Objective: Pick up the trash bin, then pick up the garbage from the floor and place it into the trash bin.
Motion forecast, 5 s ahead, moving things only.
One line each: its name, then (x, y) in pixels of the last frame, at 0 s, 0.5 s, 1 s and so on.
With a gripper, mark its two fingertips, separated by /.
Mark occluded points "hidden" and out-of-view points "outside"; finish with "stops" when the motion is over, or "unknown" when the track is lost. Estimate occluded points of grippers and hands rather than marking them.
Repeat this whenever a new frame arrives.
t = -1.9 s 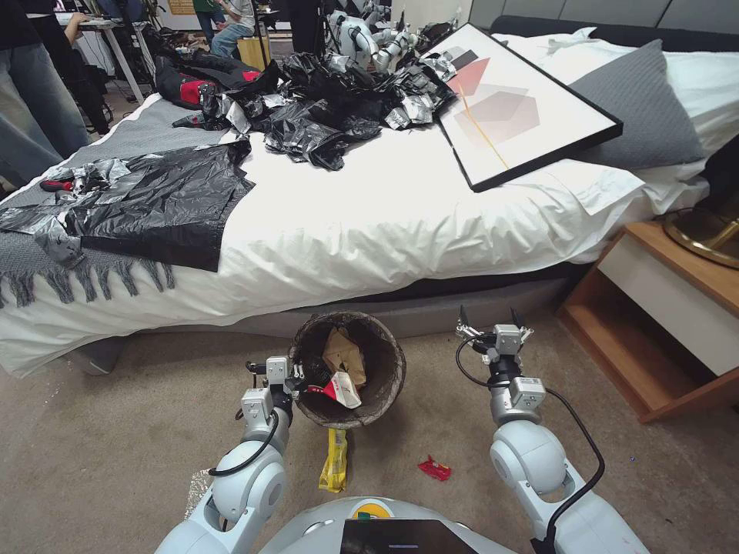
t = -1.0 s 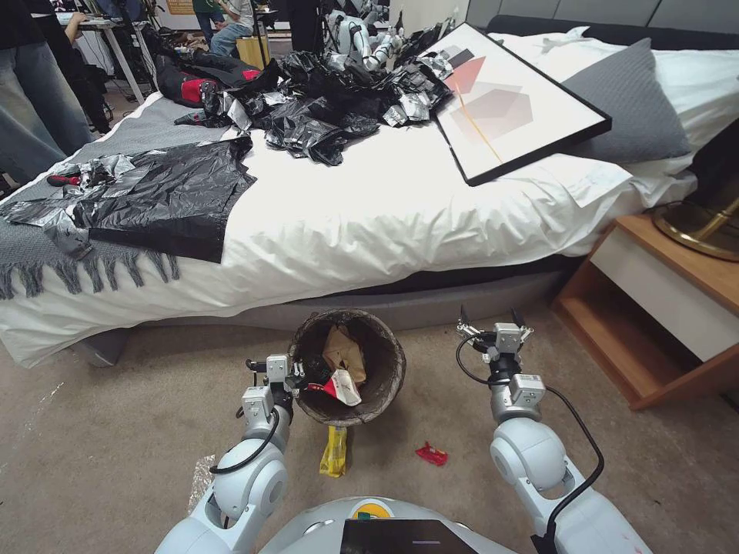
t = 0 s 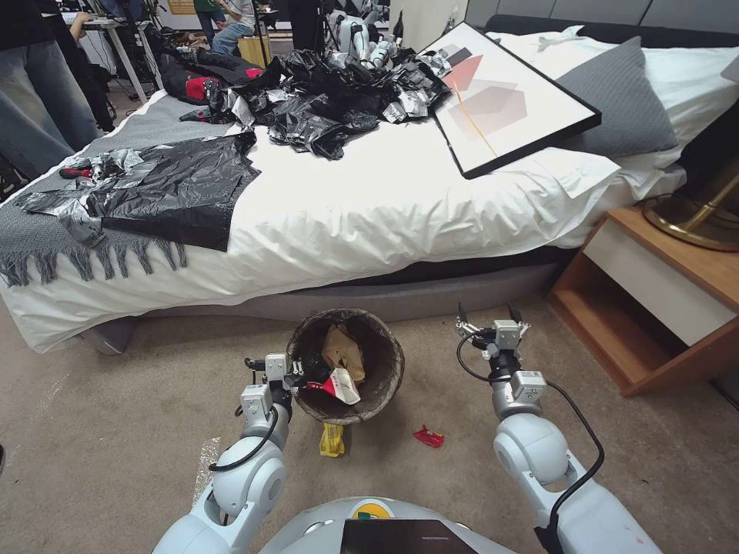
round trash bin with dark liner: (345, 366) (339, 361) (338, 359) stops
robot's left gripper: (301, 347)/(302, 347) (292, 342)/(293, 342) (291, 339)/(292, 339) stops
robot's right gripper: (509, 303)/(462, 302) (486, 313)/(445, 321) (468, 336)/(433, 351) (454, 370)/(424, 390) (452, 403)/(426, 428) (442, 413)/(418, 442) (436, 418)/(413, 447) (438, 419)/(415, 447) (440, 418)/(417, 444) (440, 421)/(416, 448) (433, 426)/(413, 449)

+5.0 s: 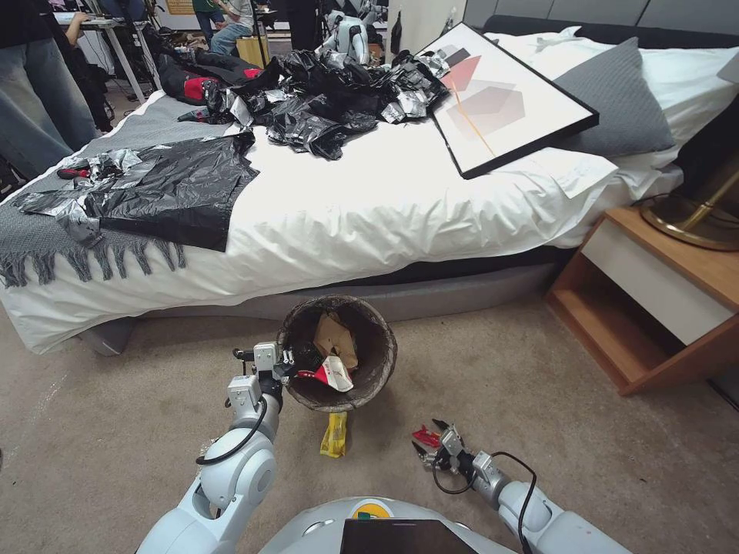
round trash bin with dark liner: (337, 353) (337, 352) (340, 353) (344, 356) (347, 361) stops
small red wrapper: (427, 436) (424, 442) (423, 432) (427, 394) (423, 341) (397, 331) (372, 320) (360, 324) (358, 337) (356, 351) (359, 367)
robot's left gripper: (291, 336)/(292, 335) (291, 334)/(292, 334) (293, 334)/(294, 334) (294, 335)/(295, 335) (300, 340)/(301, 340) (301, 344)/(302, 344) stops
robot's right gripper: (433, 426)/(413, 449) (421, 436)/(412, 445) (417, 438)/(417, 438) (416, 431)/(416, 431) (426, 351)/(426, 351) (435, 276)/(435, 276) (376, 288)/(376, 288) (344, 334)/(344, 334) (346, 335)/(345, 335) (354, 327)/(337, 345) (366, 311)/(331, 348)

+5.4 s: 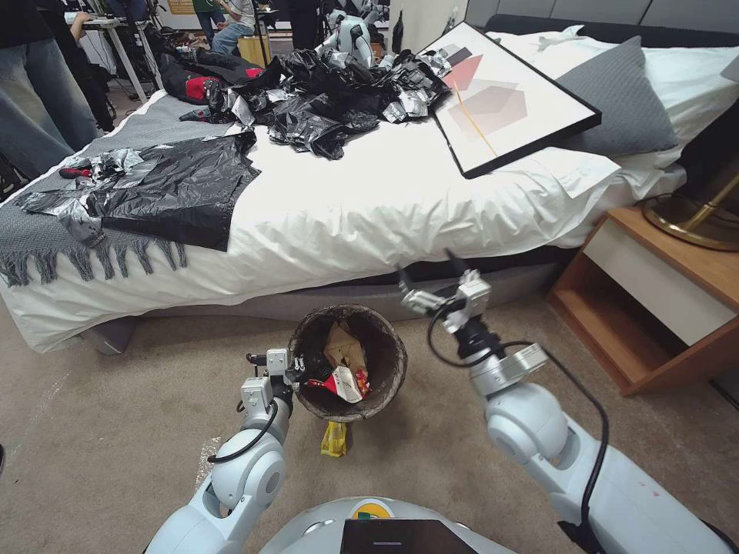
round trash bin with dark liner: (348, 362) (336, 359) (329, 357) (330, 356) (330, 356) (330, 355) (330, 354) (329, 354) (328, 353) (332, 352) (333, 352)
small red wrapper: (361, 381) (352, 375) (346, 370) stops
yellow snack bag: (335, 428) (335, 428) (335, 428) (342, 426) (354, 424) (384, 421) (407, 423) stops
robot's left gripper: (303, 344)/(304, 344) (290, 341)/(291, 341) (282, 339)/(284, 339) (283, 340)/(284, 340) (282, 339)/(284, 339) (282, 339)/(283, 339) (282, 339)/(284, 338) (281, 338)/(282, 338) (279, 337)/(281, 337) (286, 334)/(287, 334) (286, 334)/(288, 334)
robot's right gripper: (433, 256)/(388, 274) (512, 257)/(462, 261) (495, 296)/(448, 301) (491, 302)/(445, 308) (486, 303)/(440, 310) (482, 305)/(436, 311) (481, 305)/(435, 311) (479, 306)/(435, 312) (459, 346)/(420, 346) (449, 372)/(412, 369) (444, 378)/(409, 376)

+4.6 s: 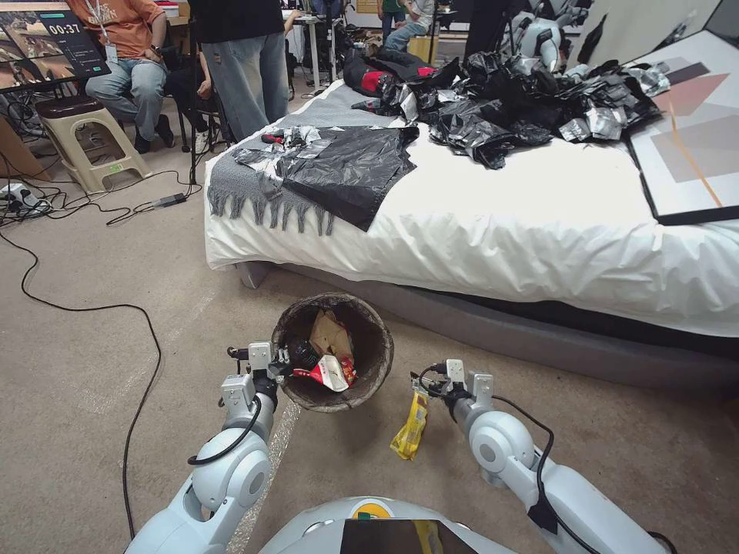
yellow snack bag: (411, 425) (411, 425) (411, 425) (411, 425) (410, 425) (411, 423) (412, 421) (419, 403) (440, 322) (427, 256) (374, 261)
robot's right gripper: (447, 375)/(411, 373) (442, 379)/(406, 377) (434, 391)/(399, 390) (434, 406)/(400, 404) (430, 414)/(396, 411) (422, 422)/(394, 419) (413, 421)/(403, 420) (413, 416)/(413, 416) (436, 339)/(436, 339) (427, 250)/(427, 250) (377, 255)/(377, 255)

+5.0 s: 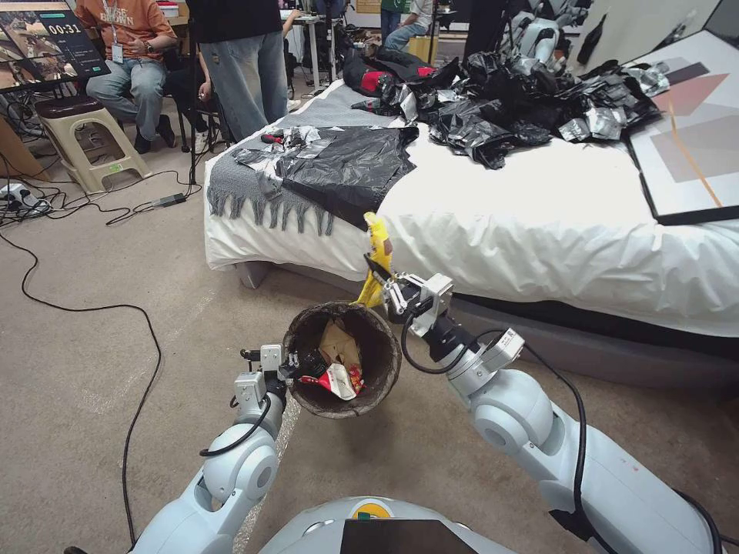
round trash bin with dark liner: (342, 360) (343, 359) (342, 357) (342, 357) (342, 357) (342, 357) (338, 355) (333, 352) stops
yellow snack bag: (374, 261) (341, 313) (339, 340) (345, 340) (353, 347) (357, 347) (353, 346) (348, 342) stops
robot's right gripper: (377, 255)/(377, 255) (336, 305)/(336, 305) (332, 336)/(332, 337) (348, 336)/(340, 343) (359, 323)/(332, 345) (370, 301)/(333, 326) (459, 238)/(412, 250) (513, 275)/(462, 279) (501, 295)/(452, 299) (493, 303)/(446, 306) (491, 302)/(443, 306)

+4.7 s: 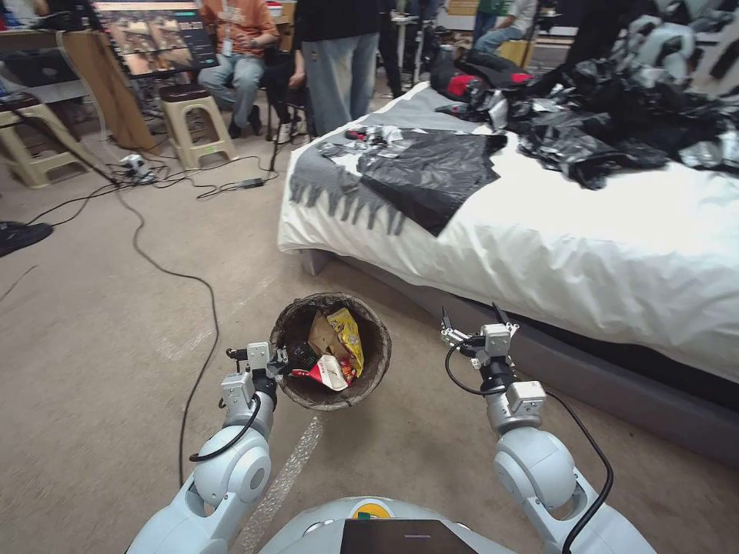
round trash bin with dark liner: (331, 351) (330, 349) (328, 347) (328, 346) (329, 345) (329, 344) (336, 349) (342, 358) (338, 362) (336, 372) (335, 376)
small red wrapper: (346, 369) (345, 367) (344, 365) (343, 363) (344, 362) (345, 360) (355, 373) (364, 390) (361, 391) (360, 398) (358, 400)
yellow snack bag: (346, 339) (345, 337) (344, 335) (343, 334) (344, 333) (344, 333) (355, 338) (363, 349) (359, 351) (356, 359) (354, 362)
robot's left gripper: (284, 335)/(286, 335) (282, 334)/(284, 334) (281, 332)/(282, 332) (281, 331)/(282, 331) (281, 331)/(282, 331) (281, 328)/(282, 328) (292, 331)/(293, 331) (298, 344)/(299, 344) (297, 353)/(298, 353) (297, 365)/(298, 364) (297, 369)/(298, 368)
robot's right gripper: (492, 304)/(444, 307) (490, 303)/(442, 306) (487, 303)/(440, 306) (485, 304)/(438, 306) (485, 304)/(438, 307) (482, 305)/(436, 307) (483, 306)/(436, 307) (486, 307)/(439, 306) (478, 306)/(432, 306) stops

